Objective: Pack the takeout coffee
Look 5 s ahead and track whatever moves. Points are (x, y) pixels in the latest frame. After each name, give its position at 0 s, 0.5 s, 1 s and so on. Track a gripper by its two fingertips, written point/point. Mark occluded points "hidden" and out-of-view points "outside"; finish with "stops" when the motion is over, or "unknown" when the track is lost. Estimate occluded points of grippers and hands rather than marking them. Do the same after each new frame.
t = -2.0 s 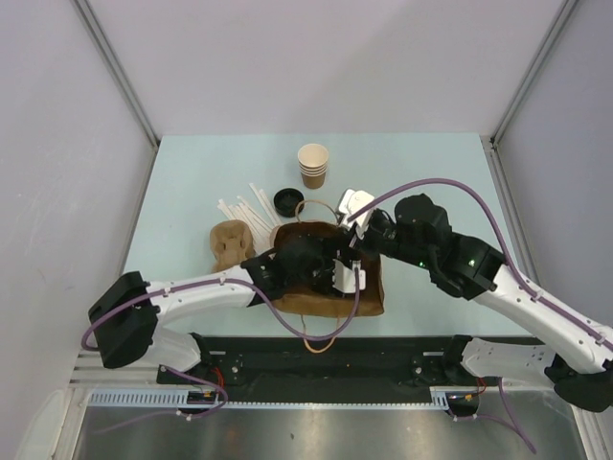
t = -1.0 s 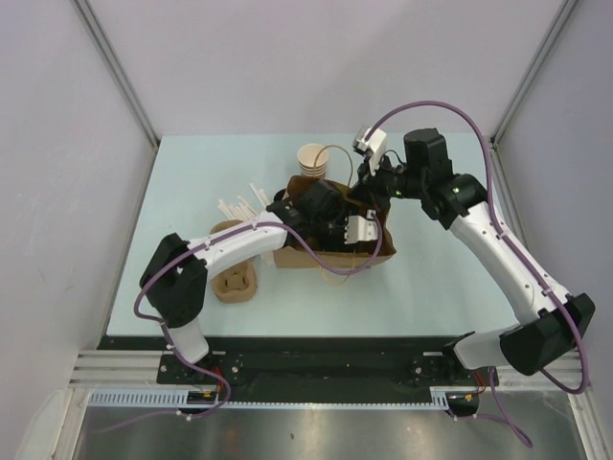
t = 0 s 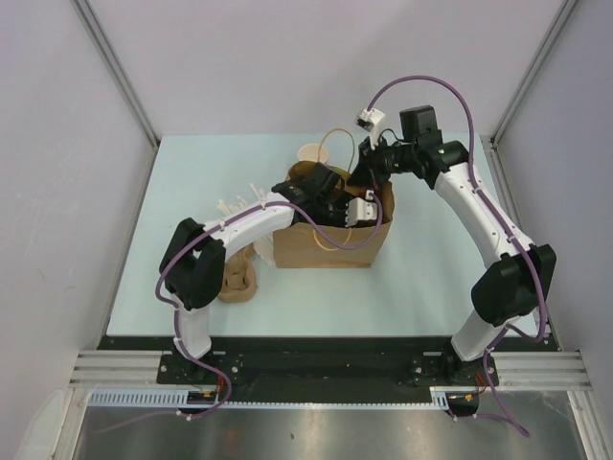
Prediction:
brown paper bag: (333, 216) (333, 216) (333, 215) (333, 213) (333, 211) (332, 210) (331, 209) (337, 205) (356, 200) (376, 202) (386, 203)
robot's left gripper: (348, 223)/(348, 249) (345, 222)/(346, 247) (338, 221)/(341, 251) (337, 218)/(341, 248) (340, 207)/(344, 239) (341, 193)/(346, 226) (330, 166)/(341, 199) (307, 131)/(325, 161) (272, 123)/(298, 143) (260, 152)/(290, 159) (247, 180)/(268, 179)
robot's right gripper: (348, 182)/(348, 182) (349, 181)/(349, 181) (350, 179)/(350, 179) (350, 176)/(350, 176) (352, 168)/(352, 168) (352, 168)/(352, 168) (352, 170)/(352, 170) (358, 170)/(358, 170) (392, 170)/(392, 170) (413, 177)/(413, 177) (417, 186)/(423, 183)

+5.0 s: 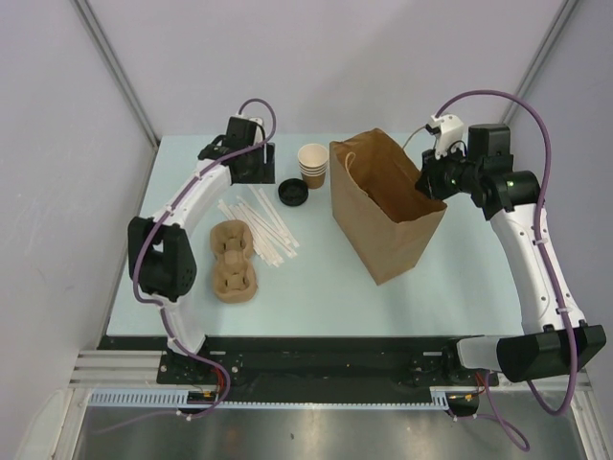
white wrapped straw: (273, 219) (273, 219) (273, 219) (273, 219) (258, 208) (256, 145) (288, 119) (317, 128) (323, 132) (346, 109) (400, 106)
robot's left gripper: (248, 180)/(271, 180) (248, 194)/(258, 193) (253, 194)/(263, 193) (256, 199)/(262, 199) (253, 194)/(253, 194) (245, 114)/(245, 114) (296, 99)/(296, 99) (321, 114)/(321, 114) (322, 113)/(322, 113) (304, 101)/(334, 127) (264, 100)/(297, 118)
robot's right gripper: (417, 185)/(422, 183) (413, 187)/(440, 176) (421, 171)/(454, 159) (421, 168)/(455, 157) (422, 158)/(457, 146) (423, 140)/(461, 126) (388, 108)/(421, 84) (332, 99)/(351, 75) (309, 94)/(321, 82) (327, 70)/(327, 70) (401, 63)/(401, 63)

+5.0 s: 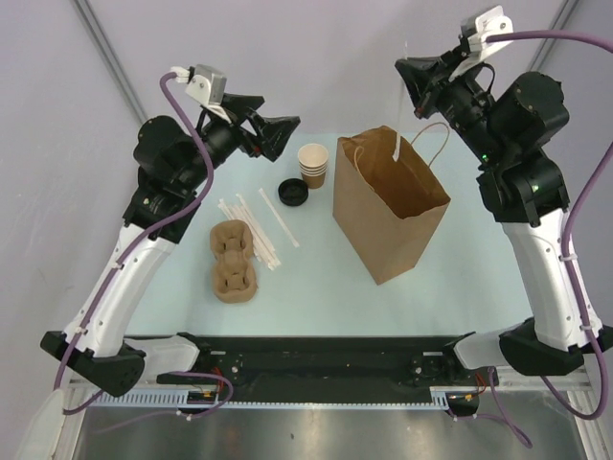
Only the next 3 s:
white wrapped straw: (400, 102) (397, 148) (382, 174) hidden hidden hidden hidden
robot's left gripper: (264, 99)/(298, 117) (265, 116)/(297, 132) (267, 130)/(298, 145) (264, 142)/(294, 154) (263, 145)/(292, 156) (264, 152)/(294, 164) (247, 194)/(275, 201)
robot's right gripper: (401, 59)/(401, 59) (391, 110)/(391, 110) (374, 150)/(374, 150) (359, 166)/(377, 159) (360, 137)/(381, 127) (397, 123)/(435, 109) (463, 182)/(504, 185)

